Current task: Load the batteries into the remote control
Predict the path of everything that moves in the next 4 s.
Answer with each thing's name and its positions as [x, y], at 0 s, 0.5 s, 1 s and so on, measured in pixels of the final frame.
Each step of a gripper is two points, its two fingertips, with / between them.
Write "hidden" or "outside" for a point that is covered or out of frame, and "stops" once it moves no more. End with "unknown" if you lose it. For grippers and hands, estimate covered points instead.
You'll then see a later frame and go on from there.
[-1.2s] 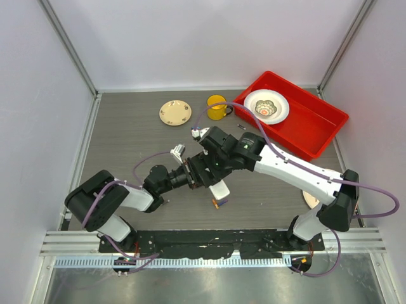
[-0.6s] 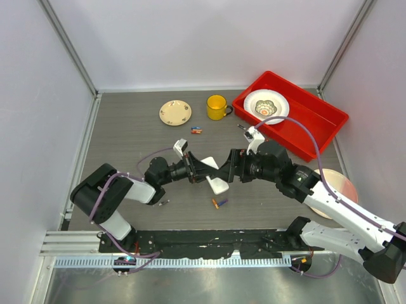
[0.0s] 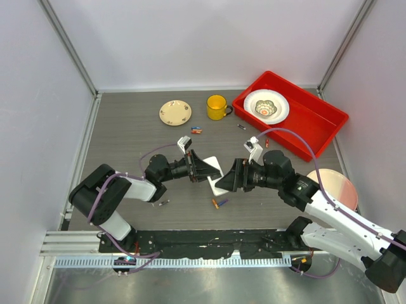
white remote control: [216, 176] [215, 176] [214, 175] [214, 175] [213, 175] [226, 160] [237, 150] [236, 154] [235, 158]
robot's left gripper: [219, 172]/[219, 170] [219, 172]/[219, 170] [219, 172]/[219, 171] [218, 172]/[218, 170] [219, 172]/[219, 171] [212, 166]/[213, 161] [176, 160]/[184, 153] [165, 172]/[176, 165] [155, 177]/[171, 167]
robot's right gripper: [216, 184]/[227, 183] [215, 187]/[222, 186] [217, 189]/[221, 189] [215, 188]/[218, 188] [211, 188]/[213, 189] [220, 172]/[224, 172] [250, 170]/[254, 168] [234, 173]/[244, 166] [229, 162]/[250, 157]

